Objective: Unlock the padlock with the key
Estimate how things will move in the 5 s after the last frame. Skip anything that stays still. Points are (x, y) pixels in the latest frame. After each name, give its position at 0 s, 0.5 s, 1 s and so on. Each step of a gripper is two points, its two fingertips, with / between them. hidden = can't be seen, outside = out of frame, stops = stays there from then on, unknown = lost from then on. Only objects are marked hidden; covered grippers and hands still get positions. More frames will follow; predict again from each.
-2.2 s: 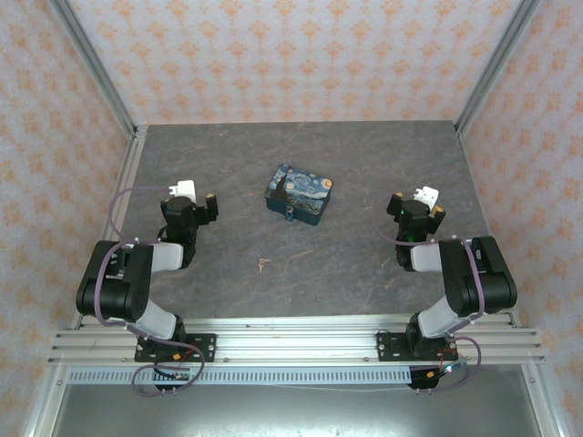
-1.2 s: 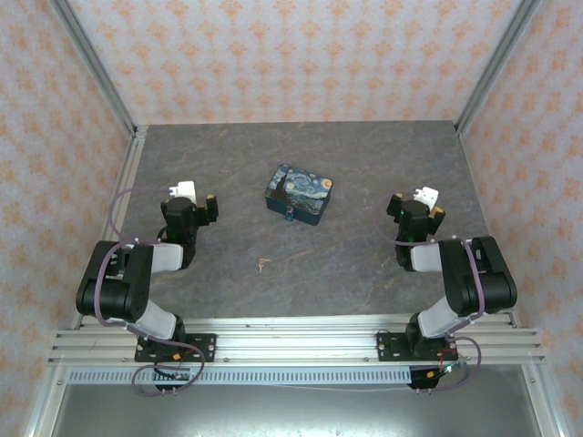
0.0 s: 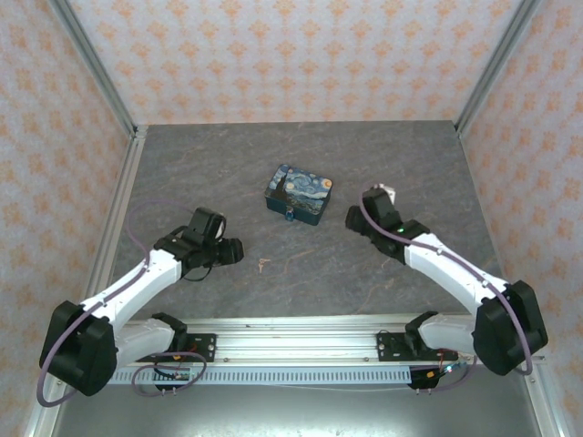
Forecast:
small metal keys on a ring: (263, 264) hidden hidden hidden hidden hidden hidden hidden (286, 234) (291, 232) (293, 232)
robot's left gripper: (223, 254)/(239, 251) (246, 254)/(261, 260) (256, 256)/(267, 262) (257, 257)/(267, 262) (263, 261)/(264, 262) (263, 262)/(264, 262) (269, 257)/(269, 257) (273, 241)/(273, 241) (285, 228)/(285, 228) (289, 227)/(289, 227) (292, 228)/(293, 228)
robot's right gripper: (355, 214)/(374, 219) (338, 236)/(355, 240) (346, 237)/(363, 242) (348, 237)/(365, 241) (348, 237)/(366, 242) (347, 234)/(363, 240) (331, 234)/(344, 241) (315, 223)/(325, 231) (302, 216)/(310, 226) (296, 217)/(304, 228) (292, 217)/(297, 224)

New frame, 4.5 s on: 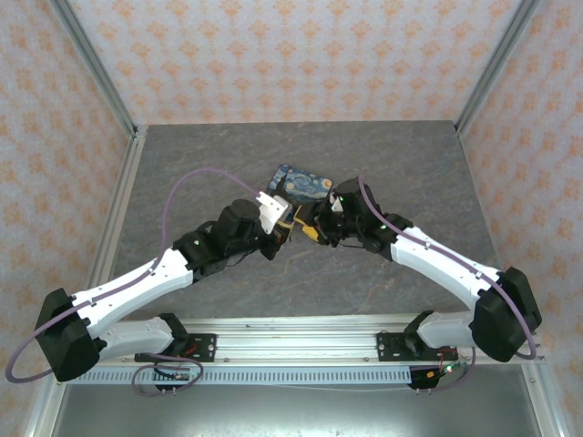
small metal keys on a ring: (291, 232) (293, 232) (293, 234) hidden hidden (308, 205) (309, 198) (308, 201) (303, 206) (302, 208) (300, 211)
robot's left gripper: (289, 227)/(289, 227) (292, 228)/(293, 228) (292, 230)/(293, 230) (276, 218)/(297, 229) (290, 204)/(303, 208) (301, 196)/(307, 196) (304, 192)/(308, 192) (310, 194)/(310, 194) (296, 198)/(296, 198) (298, 205)/(298, 205) (299, 206)/(299, 206)
robot's right gripper: (296, 217)/(304, 228) (292, 217)/(297, 224) (294, 220)/(294, 221) (306, 199)/(307, 199) (308, 187)/(308, 187) (310, 179)/(310, 179) (308, 180)/(308, 180) (308, 180)/(308, 181) (312, 175)/(319, 178) (303, 195)/(306, 197) (302, 198)/(303, 198)

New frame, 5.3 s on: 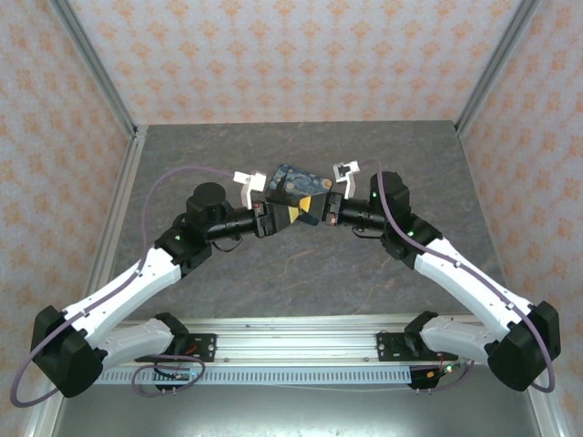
blue Starry Night tin box: (298, 194) (298, 194) (298, 194) (298, 194) (298, 194) (299, 195) (306, 201) (310, 207) stops
small blue padlock: hidden hidden hidden hidden (290, 215) (292, 216) (302, 225) (309, 231) (309, 231) hidden hidden
small metal keys on a ring: (300, 212) (297, 213) (295, 213) (284, 206) (270, 198) hidden hidden hidden hidden hidden hidden
robot's left gripper: (291, 209)/(297, 211) (289, 209)/(294, 211) (293, 210)/(293, 210) (285, 211)/(285, 211) (255, 188)/(255, 188) (257, 183)/(257, 183) (273, 209)/(273, 209) (257, 214)/(257, 214) (249, 242)/(249, 242) stops
robot's right gripper: (302, 203)/(302, 203) (296, 203)/(297, 203) (295, 200)/(296, 200) (298, 199)/(303, 199) (329, 190)/(348, 199) (325, 193)/(342, 199) (329, 201)/(345, 206) (335, 209)/(354, 214) (305, 242)/(321, 242) (298, 230)/(311, 230) (301, 230)/(313, 230)

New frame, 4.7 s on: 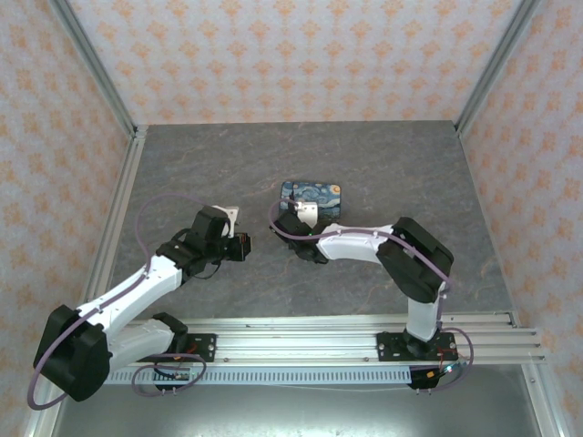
blue Starry Night tin box: (310, 207) (310, 205) (309, 204) (305, 204) (301, 205) (301, 205) stops
small metal keys on a ring: hidden hidden hidden hidden (264, 254) (274, 239) (279, 234) (284, 229) stops
robot's left gripper: (249, 243)/(250, 243) (248, 246)/(248, 246) (245, 248)/(246, 248) (246, 253)/(246, 253) (255, 253)/(255, 253) (270, 244)/(270, 244) (280, 241)/(280, 241) (281, 235)/(282, 235) stops
robot's right gripper: (299, 232)/(311, 232) (302, 228)/(314, 229) (304, 229)/(310, 229) (297, 230)/(302, 229) (292, 227)/(297, 227) (291, 226)/(295, 227) (290, 223)/(294, 224) stops

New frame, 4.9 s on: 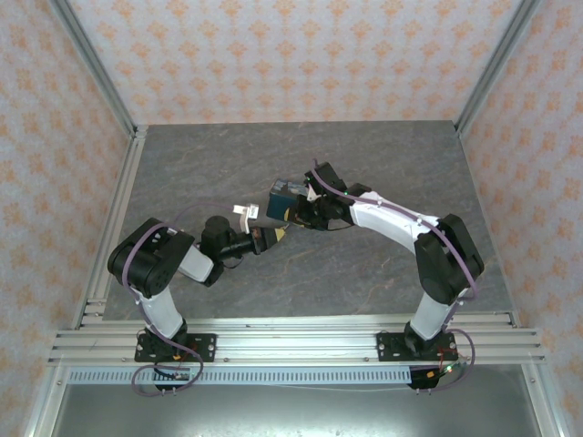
blue Starry Night tin box: (297, 203) (296, 202) (296, 202) (295, 201) (294, 200) (295, 201) (297, 203) (300, 212) stops
small blue padlock: (291, 221) (289, 220) (288, 219) (288, 217) (287, 216) (287, 217) (288, 221) (289, 237) (292, 240) (294, 242) (295, 244)
small metal keys on a ring: (286, 228) (286, 226) (286, 224) (285, 223) (284, 221) (285, 222) (286, 226) (287, 243) (289, 246) (291, 249) (293, 251)
robot's left gripper: (282, 232)/(283, 232) (282, 229)/(282, 229) (282, 226)/(282, 226) (281, 225)/(281, 225) (282, 224)/(282, 224) (282, 222)/(283, 222) (287, 228)/(287, 228) (287, 245)/(287, 245) (289, 251)/(289, 252) (292, 251)/(292, 251) (295, 255)/(295, 255)
robot's right gripper: (290, 219)/(293, 220) (289, 218)/(292, 220) (288, 217)/(291, 219) (286, 215)/(290, 217) (286, 214)/(289, 216) (286, 215)/(289, 217) (288, 221)/(291, 223) (287, 236)/(291, 238) (289, 241)/(293, 243) (290, 240)/(297, 243) (290, 240)/(300, 245)

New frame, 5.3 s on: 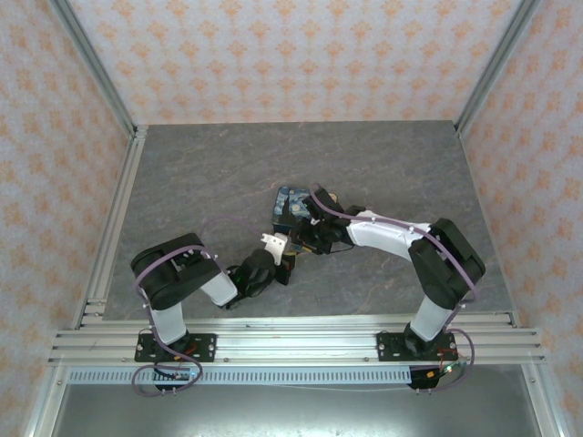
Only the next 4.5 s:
blue Starry Night tin box: (304, 215) (304, 215) (305, 215) (305, 216) (304, 214) (305, 211) (307, 208) (309, 204) (311, 202) (313, 201)
small blue padlock: (296, 245) (296, 245) (296, 245) (297, 246) (299, 244) (303, 239) (305, 235) (306, 230) hidden hidden
small metal keys on a ring: (294, 252) (295, 252) (295, 252) (295, 253) (297, 251) (301, 247) (301, 242) (300, 237) hidden hidden
robot's left gripper: (295, 255)/(295, 255) (295, 255)/(295, 255) (295, 256)/(295, 256) (294, 256)/(294, 256) (290, 253)/(298, 258) (280, 256)/(289, 260) (273, 254)/(282, 258) (264, 255)/(274, 259) (251, 256)/(262, 260) (244, 258)/(255, 261)
robot's right gripper: (292, 241)/(304, 246) (293, 241)/(305, 246) (294, 244)/(305, 249) (299, 246)/(300, 247) (301, 247)/(302, 247) (309, 241)/(310, 241) (305, 240)/(306, 240) (306, 235)/(306, 235) (308, 230)/(308, 230) (309, 222)/(310, 223)

